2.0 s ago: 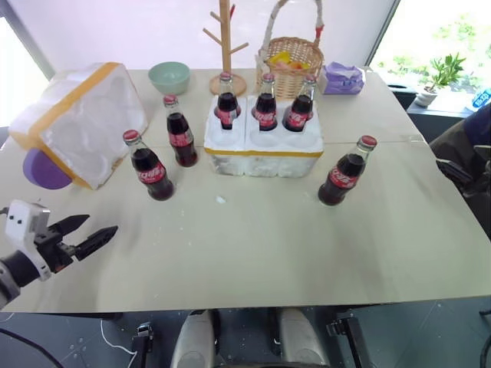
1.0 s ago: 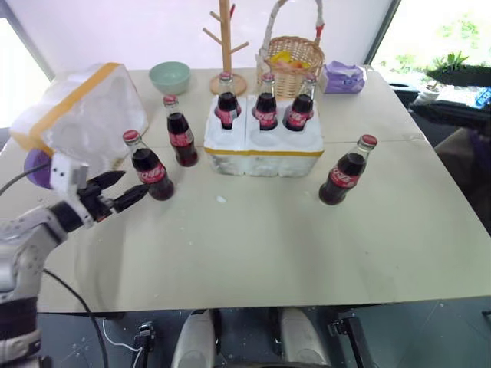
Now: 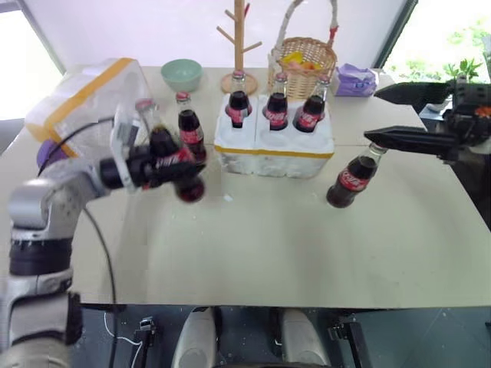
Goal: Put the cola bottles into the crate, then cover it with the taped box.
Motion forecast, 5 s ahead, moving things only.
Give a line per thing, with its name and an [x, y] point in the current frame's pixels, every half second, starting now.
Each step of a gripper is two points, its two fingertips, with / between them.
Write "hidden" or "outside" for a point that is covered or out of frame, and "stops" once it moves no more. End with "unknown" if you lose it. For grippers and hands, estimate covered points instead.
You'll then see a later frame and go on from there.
glass cola bottle: [173, 155] [267, 88] [277, 114] [271, 131] [275, 132] [273, 132] [272, 131] [277, 130] [274, 130] [273, 131] [269, 132]
glass cola bottle: [191, 131] [187, 131] [187, 130] [184, 131] [190, 130] [187, 131] [181, 134] [207, 98] [231, 106] [229, 129] [229, 130]
left gripper: [186, 151]/[206, 165] [278, 86]/[300, 96] [279, 109]/[297, 122] [239, 107]/[261, 128] [178, 122]/[203, 138] [179, 125]/[201, 138] [181, 130]/[199, 141] [211, 97]/[226, 111] [237, 101]/[251, 116] [234, 111]/[246, 128] [216, 90]/[226, 116]
right gripper: [373, 94]/[363, 134] [372, 104]/[356, 142] [380, 110]/[360, 145] [375, 108]/[354, 141] [371, 110]/[351, 143] [371, 111]/[351, 144] [372, 113]/[353, 148] [371, 117]/[352, 151] [377, 119]/[354, 151] [391, 130]/[365, 159] [418, 174]/[390, 193]

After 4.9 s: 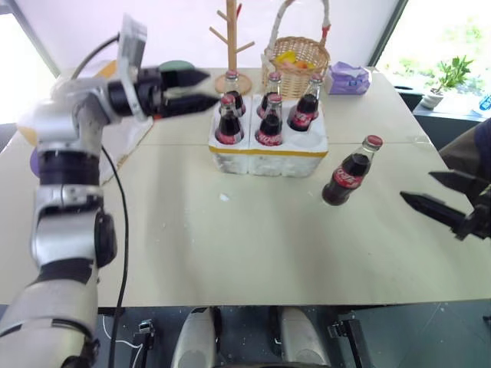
glass cola bottle: [349, 173] [346, 173] [346, 136] [345, 100] [323, 110] [304, 130] [302, 132] [311, 133] stops
white foam box with yellow tape and purple handles: [86, 121] [84, 122] [83, 121] [83, 121] [83, 120] [80, 121] [78, 121] [87, 117] [94, 113] [113, 85] [201, 9]
left gripper: [210, 74]/[220, 99] [241, 153]/[248, 185] [233, 147]/[243, 177] [224, 140]/[238, 169] [216, 136]/[231, 165] [135, 131]/[155, 158] [0, 163]/[18, 186] [26, 152]/[54, 170] [64, 151]/[77, 161] [76, 123]/[84, 130] [147, 41]/[153, 48]
right gripper: [428, 173]/[400, 193] [377, 182]/[349, 191] [358, 140]/[334, 149] [339, 98]/[318, 107] [313, 106]/[294, 116] [340, 113]/[319, 130] [372, 108]/[354, 138] [355, 100]/[340, 142] [356, 110]/[339, 154] [362, 108]/[342, 149] [369, 112]/[348, 149]

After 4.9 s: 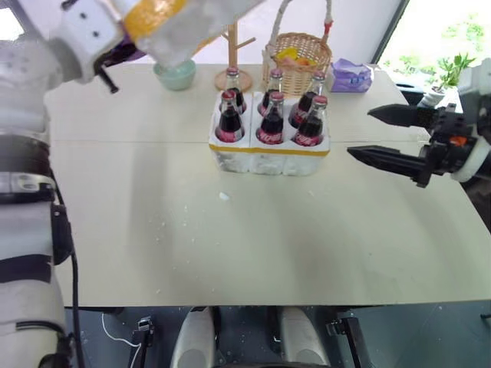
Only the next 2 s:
white foam box with yellow tape and purple handles: [183, 0] [276, 45] [281, 67] [282, 82] [278, 103]
left gripper: [136, 40]/[143, 47] [193, 45]/[193, 53] [200, 57]/[200, 64] [205, 65]/[205, 71] [186, 100]/[184, 131]
right gripper: [367, 113]/[347, 149] [376, 108]/[351, 145] stops

